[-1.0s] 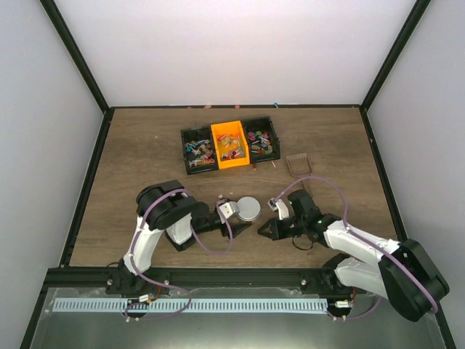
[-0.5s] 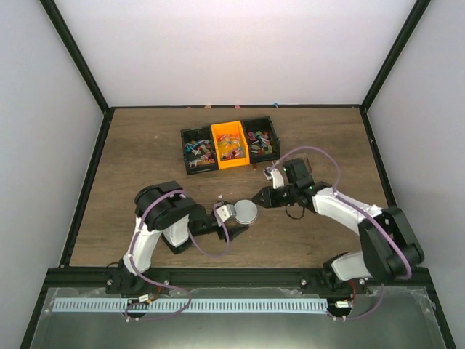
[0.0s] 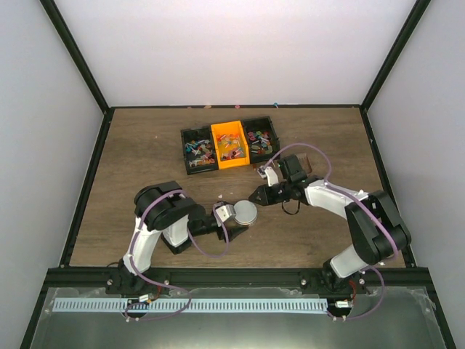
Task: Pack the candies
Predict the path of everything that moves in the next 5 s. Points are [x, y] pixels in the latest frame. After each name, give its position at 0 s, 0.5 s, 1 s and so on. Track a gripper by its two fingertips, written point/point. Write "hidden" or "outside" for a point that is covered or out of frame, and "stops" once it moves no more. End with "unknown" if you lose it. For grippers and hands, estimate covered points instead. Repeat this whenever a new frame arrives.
jar with silver lid: [245, 213] [246, 215] [248, 220] [247, 215] [246, 213] [245, 215] [244, 217] [245, 221] [246, 209] [246, 204] [245, 202]
robot's left gripper: [239, 209]/[247, 228] [240, 210]/[248, 229] [244, 213]/[249, 233] [245, 205]/[252, 224] [240, 210]/[247, 229] [239, 210]/[246, 229] [239, 211]/[246, 230] [242, 214]/[247, 234] [242, 204]/[249, 223] [239, 198]/[250, 218] [227, 202]/[240, 222]
robot's right gripper: [249, 199]/[252, 199] [252, 205]/[252, 205] [257, 212]/[257, 212] [259, 239]/[259, 239] [253, 206]/[256, 206] [248, 202]/[250, 202] [249, 206]/[250, 206] [253, 212]/[254, 212] [256, 237]/[256, 237] [260, 218]/[260, 218] [266, 207]/[270, 208]

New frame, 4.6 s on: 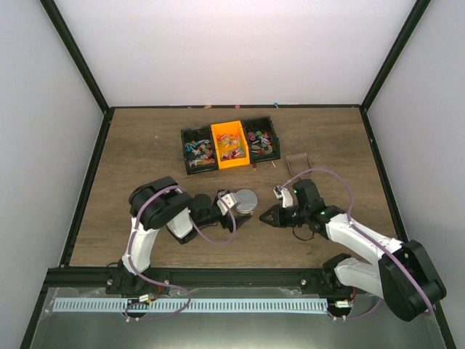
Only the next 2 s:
robot's left gripper: [239, 196]/[250, 216] [223, 200]/[237, 220] [183, 163]/[206, 173] [141, 155]/[167, 158] [135, 163]/[160, 163]
robot's right gripper: [260, 218]/[261, 218] [267, 201]/[274, 202] [301, 164]/[323, 165] [308, 165]/[335, 167] [306, 163]/[334, 163]

